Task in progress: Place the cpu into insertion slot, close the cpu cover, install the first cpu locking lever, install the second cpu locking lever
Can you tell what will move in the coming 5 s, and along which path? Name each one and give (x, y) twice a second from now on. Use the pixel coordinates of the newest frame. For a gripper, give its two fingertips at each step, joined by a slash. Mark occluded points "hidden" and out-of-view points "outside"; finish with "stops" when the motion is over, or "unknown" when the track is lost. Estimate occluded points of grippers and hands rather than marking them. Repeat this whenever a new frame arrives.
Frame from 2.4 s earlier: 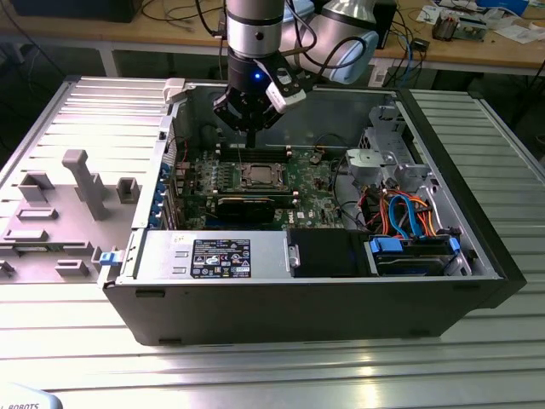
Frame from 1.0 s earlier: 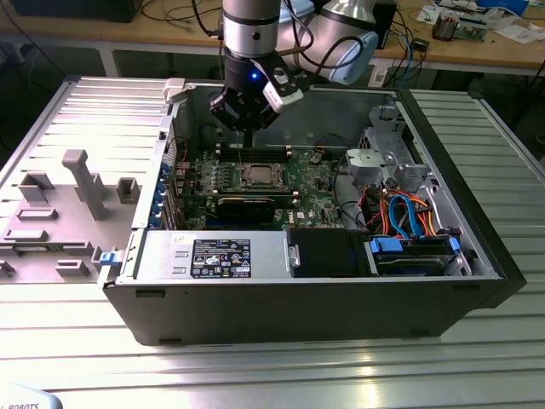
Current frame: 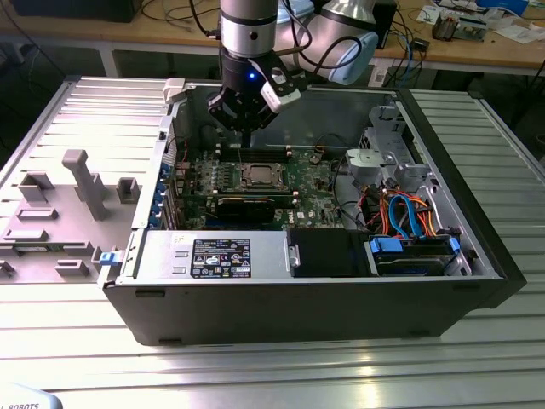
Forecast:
gripper: (246, 146)/(245, 146) (245, 146)/(245, 146) (243, 146)/(243, 146) (237, 146)/(237, 146) (234, 146)/(234, 146) (235, 146)/(234, 146) (231, 146)/(231, 146) (231, 146)/(231, 146) (231, 144)/(231, 144) stops

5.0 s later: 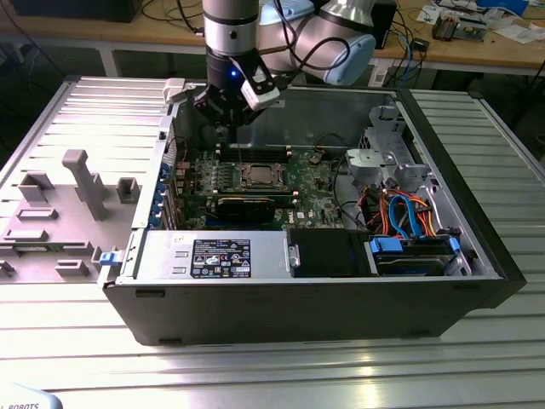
metal cpu locking lever: (239, 149) (242, 148) (242, 148) (242, 148) (242, 148) (251, 152) (257, 154) stops
gripper: (233, 141)/(232, 141) (237, 141)/(237, 141) (238, 141)/(238, 141) (239, 141)/(238, 141) (239, 141)/(238, 141) (241, 141)/(241, 141) (244, 141)/(243, 141) (247, 142)/(246, 142) stops

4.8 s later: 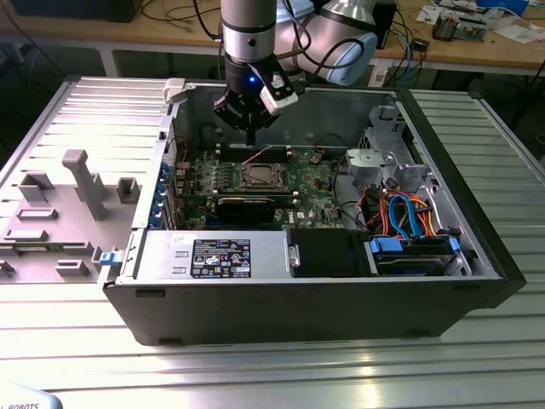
gripper: (251, 143)/(250, 143) (251, 143)/(250, 143) (252, 145)/(252, 145) (255, 147)/(255, 147) (256, 149)/(256, 149) (256, 150)/(256, 150) (257, 150)/(257, 150) (258, 151)/(258, 151) stops

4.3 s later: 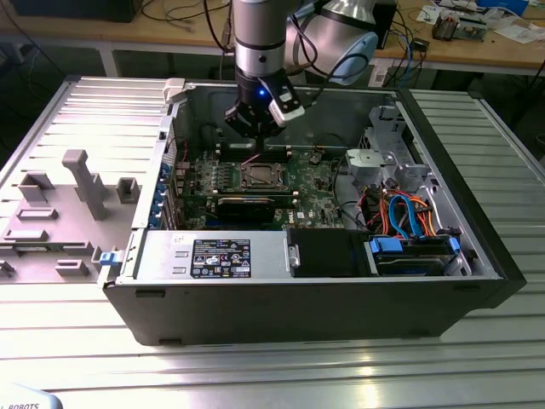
gripper: (259, 151)/(259, 151) (261, 151)/(261, 151) (264, 152)/(264, 152) (266, 153)/(266, 153) (268, 155)/(267, 155) (269, 158)/(269, 158) stops

